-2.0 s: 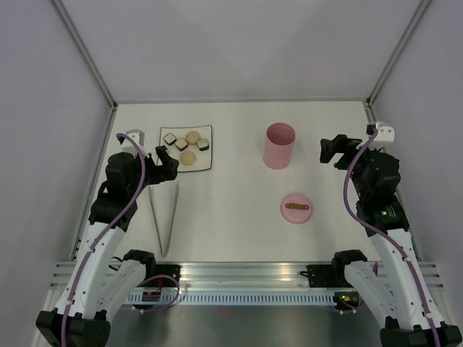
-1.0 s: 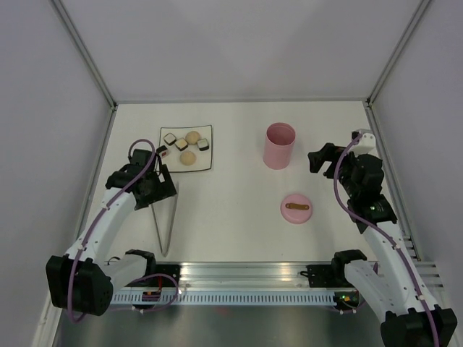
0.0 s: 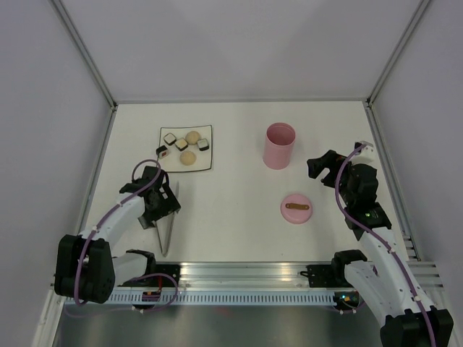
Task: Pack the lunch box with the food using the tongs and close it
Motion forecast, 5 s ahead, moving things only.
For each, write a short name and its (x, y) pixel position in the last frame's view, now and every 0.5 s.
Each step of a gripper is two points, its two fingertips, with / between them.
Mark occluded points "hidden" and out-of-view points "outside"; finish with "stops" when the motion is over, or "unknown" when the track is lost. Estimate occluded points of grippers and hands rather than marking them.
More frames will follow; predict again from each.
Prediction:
metal tongs: (164, 215) (163, 213) (161, 206) (165, 204) (166, 204) (166, 206) (164, 197) (158, 178) (175, 169) (182, 166) (183, 165)
robot's left gripper: (154, 225)/(175, 212) (157, 225)/(172, 213) (153, 215)/(170, 201) (161, 218)/(179, 206) (161, 216)/(177, 204) (163, 214)/(173, 207) (165, 202)/(172, 196) (155, 184)/(164, 179) (173, 175)/(184, 174) (176, 174)/(189, 174) (175, 174)/(188, 174)
robot's right gripper: (309, 160)/(330, 167) (309, 160)/(330, 167) (311, 163)/(332, 170) (312, 167)/(334, 173) (310, 169)/(332, 175) (310, 168)/(332, 175) (311, 167)/(332, 174) (311, 167)/(333, 174) (313, 168)/(335, 174) stops

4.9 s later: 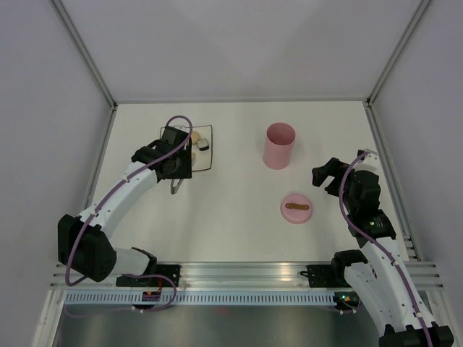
metal tongs: (183, 165) (184, 165) (185, 167) (185, 166) (184, 162) (186, 141) (235, 130) (260, 137) (262, 140) (260, 139) (245, 131)
round tan cookie: (188, 158) hidden hidden hidden hidden (198, 112) (255, 111) (282, 123) (281, 127) (280, 129) (279, 137)
robot's left gripper: (175, 174)/(188, 174) (177, 173)/(190, 173) (176, 174)/(190, 174) (175, 173)/(191, 173) (177, 173)/(187, 173) (178, 147)/(186, 147) (233, 123)/(241, 126) (259, 139)/(265, 143) (258, 141)/(265, 145) (254, 139)/(266, 146) (253, 138)/(266, 146)
robot's right gripper: (314, 169)/(336, 176) (312, 169)/(334, 176) (311, 169)/(333, 177) (311, 169)/(333, 176) (311, 169)/(333, 176) (325, 171)/(345, 186) (333, 175)/(352, 192) (338, 174)/(357, 192) (337, 178)/(357, 195) stops

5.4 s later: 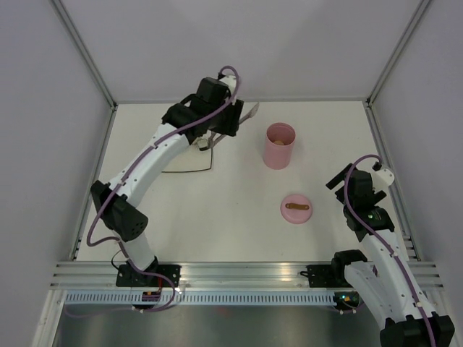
metal tongs: (231, 125) (207, 127) (190, 130) (190, 136) (190, 141) (189, 132) (211, 122) (245, 121) (258, 131) (263, 140) (266, 144)
round tan cookie: (192, 137) (192, 137) (192, 137) hidden hidden hidden (247, 99) (265, 104) (277, 118) (280, 129) (281, 135)
robot's left gripper: (223, 123)/(237, 128) (183, 131)/(197, 132) (181, 139)/(195, 140) (180, 144)/(194, 145) (182, 146)/(194, 147) (184, 146)/(193, 146) (192, 114)/(200, 115) (238, 115)/(246, 118) (256, 131)/(262, 134) (262, 143)/(267, 146) (260, 144)/(272, 151)
robot's right gripper: (335, 180)/(355, 197) (335, 180)/(355, 198) (336, 181)/(356, 198) (335, 181)/(355, 199) (335, 181)/(355, 199) (336, 181)/(355, 199) (339, 179)/(357, 198) (340, 184)/(357, 203) (334, 189)/(352, 207) stops

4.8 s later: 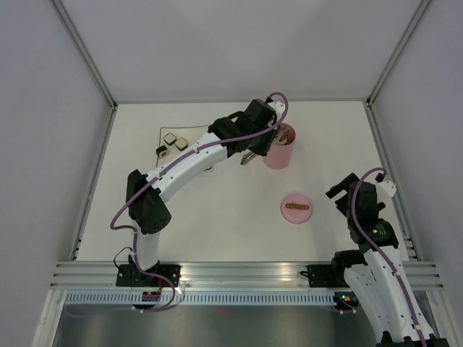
metal tongs: (265, 145) (267, 143) (240, 123) (189, 145) (196, 146) (200, 148) (200, 149) (217, 133) (246, 127) (261, 140) (265, 148)
round tan cookie: (281, 135) hidden (279, 145) (279, 145) (279, 145) (279, 145) (279, 145) (279, 145) (279, 145) hidden hidden
sushi roll with pale centre: hidden hidden (203, 145) (203, 145) (203, 145) hidden hidden (239, 106) (261, 110) (278, 124) (280, 137)
robot's left gripper: (263, 146)/(269, 149) (260, 143)/(272, 150) (239, 123)/(253, 128) (180, 148)/(193, 148) (188, 154)/(201, 153) (192, 155)/(205, 154) (196, 155)/(205, 154) (200, 144)/(208, 143) (251, 123)/(260, 126) (259, 144)/(268, 148) (260, 148)/(269, 152)

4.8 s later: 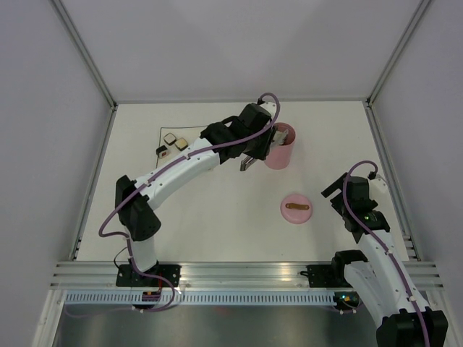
metal tongs: (264, 149) (265, 146) (229, 125) (202, 136) (175, 148) (161, 155) (163, 155) (175, 143) (212, 129) (238, 137) (265, 144)
sushi roll with red centre: (162, 152) (162, 152) hidden hidden hidden hidden hidden hidden (210, 102) hidden hidden
robot's left gripper: (260, 149)/(268, 152) (257, 146)/(272, 152) (219, 122)/(236, 125) (161, 154)/(177, 151) (149, 166)/(164, 162) (156, 168)/(170, 164) (160, 163)/(170, 160) (160, 157)/(169, 155) (228, 126)/(238, 127) (266, 144)/(275, 148) (264, 145)/(277, 151)
robot's right gripper: (327, 190)/(345, 208) (327, 190)/(345, 208) (324, 192)/(341, 210) (317, 184)/(335, 199) (318, 184)/(336, 199) (319, 186)/(337, 201) (320, 187)/(339, 202) (322, 187)/(340, 203) (320, 190)/(338, 207) (329, 189)/(348, 206) (328, 190)/(348, 206)

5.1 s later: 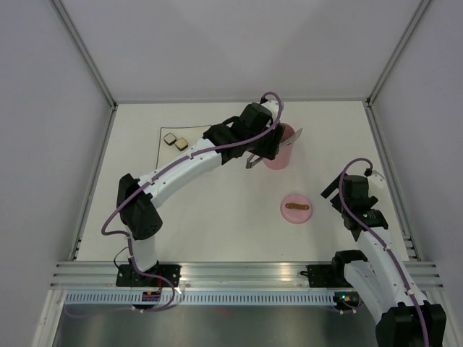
metal tongs: (271, 146) (257, 158) (245, 168) (245, 168) (245, 168) (245, 168) (238, 168) (237, 168) (226, 156) (213, 145) (174, 154)
robot's left gripper: (262, 145)/(278, 151) (236, 123)/(255, 127) (182, 155)/(200, 154) (223, 163)/(246, 164) (241, 174)/(264, 173) (237, 178)/(258, 174) (233, 175)/(248, 170) (235, 173)/(244, 171) (233, 151)/(244, 150) (212, 152)/(224, 151) (173, 162)/(186, 158)
robot's right gripper: (328, 190)/(347, 206) (326, 188)/(346, 204) (323, 187)/(343, 202) (315, 182)/(336, 194) (317, 185)/(338, 196) (317, 185)/(338, 195) (317, 185)/(338, 195) (317, 186)/(339, 197) (318, 187)/(340, 198) (318, 187)/(339, 198) (315, 187)/(336, 199)

